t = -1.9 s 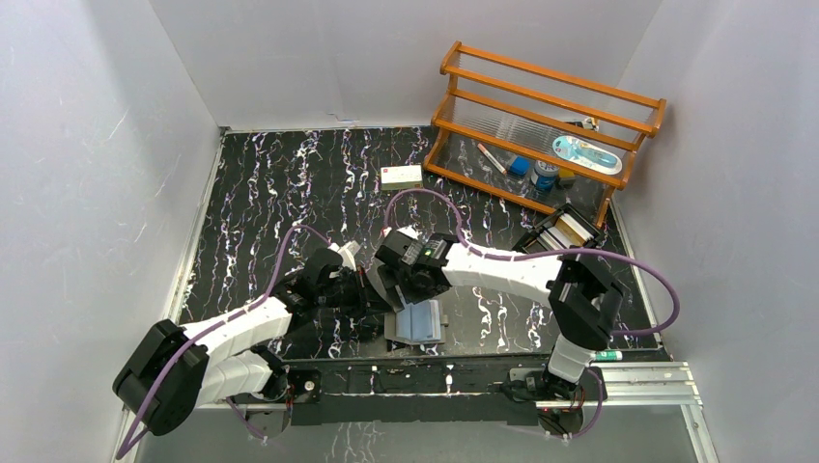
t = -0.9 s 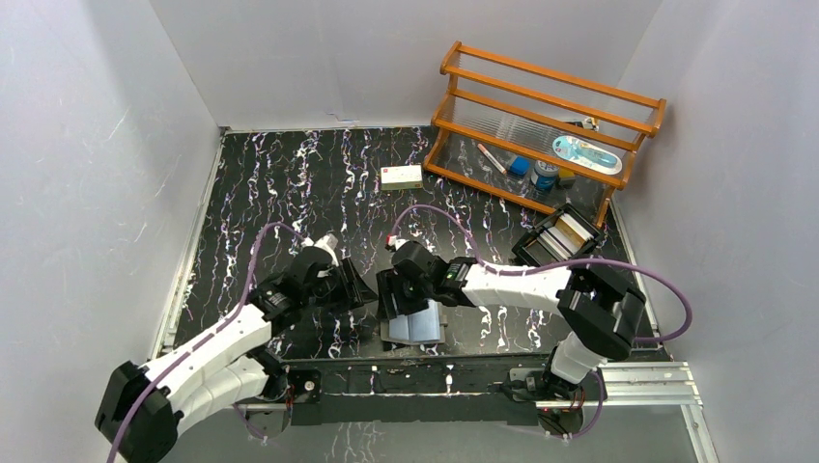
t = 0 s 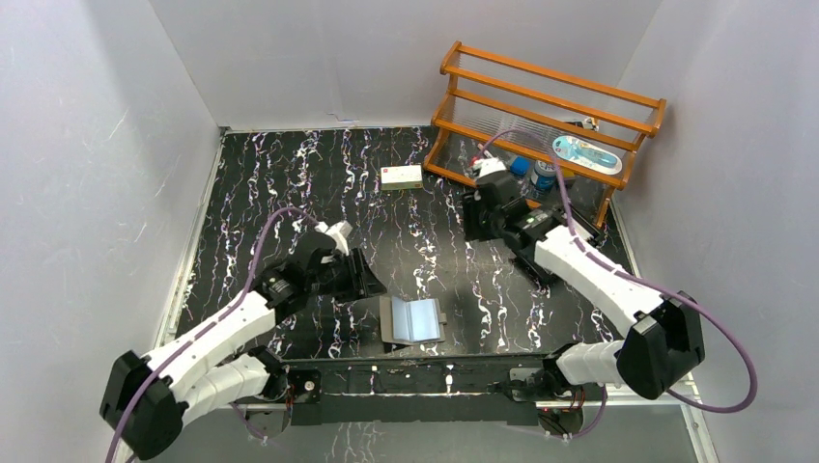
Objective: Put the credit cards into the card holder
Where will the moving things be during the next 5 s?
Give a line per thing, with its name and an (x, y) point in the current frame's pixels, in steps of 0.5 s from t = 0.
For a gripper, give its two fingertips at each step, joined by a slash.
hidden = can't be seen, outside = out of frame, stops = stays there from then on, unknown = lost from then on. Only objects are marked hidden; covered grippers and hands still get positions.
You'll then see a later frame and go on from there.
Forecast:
orange credit card: hidden (572, 231) hidden hidden hidden hidden hidden hidden hidden (429, 283) (419, 307)
robot's left gripper: (374, 292)/(386, 289) (400, 309)/(407, 307) (384, 320)/(391, 319) (379, 320)/(387, 319) (379, 320)/(387, 318) (378, 321)/(386, 319) (377, 321)/(385, 319) (371, 317)/(382, 315) (372, 315)/(387, 312) (369, 321)/(379, 319) (372, 325)/(375, 324)
robot's right gripper: (464, 229)/(482, 226) (542, 213)/(578, 208) (570, 222)/(582, 218) (563, 221)/(576, 215) (569, 228)/(578, 223) (574, 225)/(579, 223) (572, 220)/(572, 220) (554, 198)/(554, 198) (473, 219)/(473, 219) (429, 288)/(429, 288) (426, 306)/(426, 306)

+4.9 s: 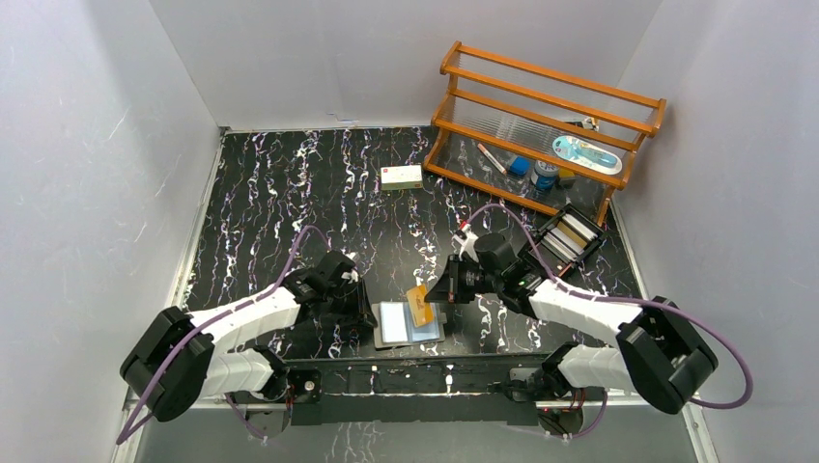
orange credit card: (420, 306) (417, 313) (415, 320) (415, 323) (416, 325) (410, 323) (405, 319) (407, 309) (408, 305) (405, 311) (402, 322)
robot's left gripper: (370, 324)/(376, 323) (373, 326)/(375, 325) (373, 326)/(375, 326) (374, 326)/(376, 326) (374, 326)/(376, 326) (374, 326)/(376, 325) (367, 320)/(375, 318) (384, 297)/(401, 290) (401, 296)/(406, 293) (400, 306)/(401, 305) (400, 316)/(401, 315)
robot's right gripper: (425, 298)/(425, 298) (423, 306)/(423, 306) (421, 312)/(421, 312) (424, 309)/(424, 309) (422, 317)/(422, 317) (415, 316)/(415, 316) (410, 303)/(410, 303) (415, 304)/(415, 304) (416, 294)/(416, 294) (431, 288)/(439, 289) (439, 308)/(445, 309)

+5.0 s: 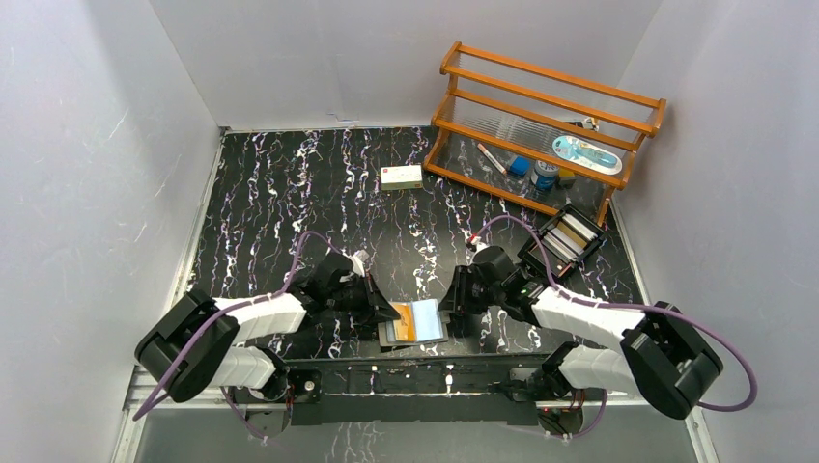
grey card holder: (413, 322) (413, 324) (412, 325) (411, 325) (407, 323) (397, 322) (395, 322) (395, 318) (394, 314) stops
robot's left gripper: (399, 316)/(400, 315) (401, 316)/(403, 315) (404, 318)/(405, 317) (408, 315)/(409, 315) (410, 314)/(417, 311) (394, 312)/(409, 307) (397, 311)/(412, 306) (403, 309)/(418, 302) (384, 282)/(403, 275) (350, 289)/(365, 282) (351, 305)/(358, 301)
robot's right gripper: (439, 307)/(447, 308) (439, 311)/(444, 312) (439, 311)/(443, 312) (440, 311)/(443, 312) (440, 311)/(443, 313) (446, 315)/(449, 316) (428, 316)/(431, 317) (425, 317)/(427, 317) (424, 306)/(430, 305) (424, 316)/(432, 310) (427, 323)/(434, 309)

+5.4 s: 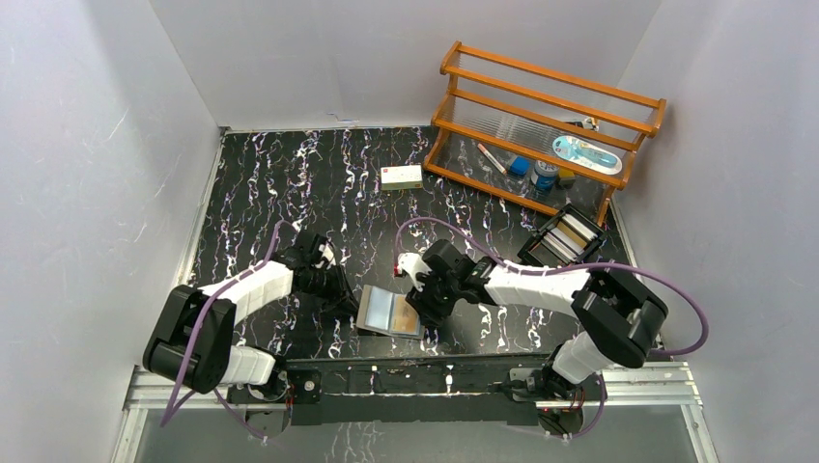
robot's left gripper: (356, 312)/(361, 309) (366, 305)/(371, 301) (368, 301)/(374, 296) (370, 305)/(376, 300) (371, 307)/(378, 302) (372, 310)/(379, 305) (365, 305)/(376, 299) (365, 304)/(377, 299) (378, 302)/(383, 300) (376, 303)/(382, 300) (368, 308)/(376, 305)
robot's right gripper: (421, 322)/(428, 308) (410, 313)/(412, 307) (398, 304)/(400, 299) (389, 299)/(391, 295) (387, 297)/(388, 295) (389, 307)/(392, 298) (393, 289)/(402, 287) (401, 300)/(413, 301) (394, 297)/(407, 293) (390, 310)/(398, 306) (393, 317)/(398, 314)

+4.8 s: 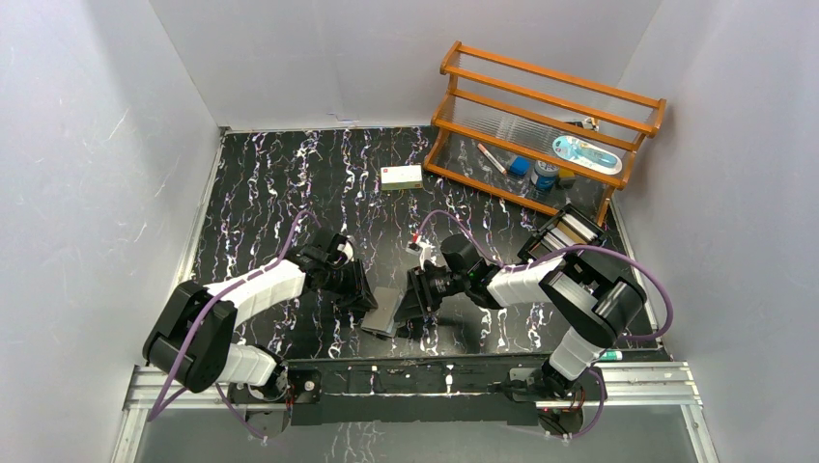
grey card holder: (383, 313) (383, 313) (389, 315) (389, 315) (389, 315) (392, 315) (399, 315) (404, 314) stops
robot's left gripper: (368, 308)/(376, 305) (369, 309)/(381, 305) (373, 311)/(380, 309) (369, 310)/(386, 305) (364, 312)/(385, 309) (374, 316)/(385, 314) (384, 319)/(393, 316) stops
robot's right gripper: (393, 317)/(398, 314) (402, 299)/(410, 298) (411, 314)/(417, 315) (407, 316)/(413, 317) (405, 313)/(411, 315) (406, 311)/(411, 312) (411, 312)/(415, 312) (408, 309)/(411, 309) (411, 305)/(414, 305) stops

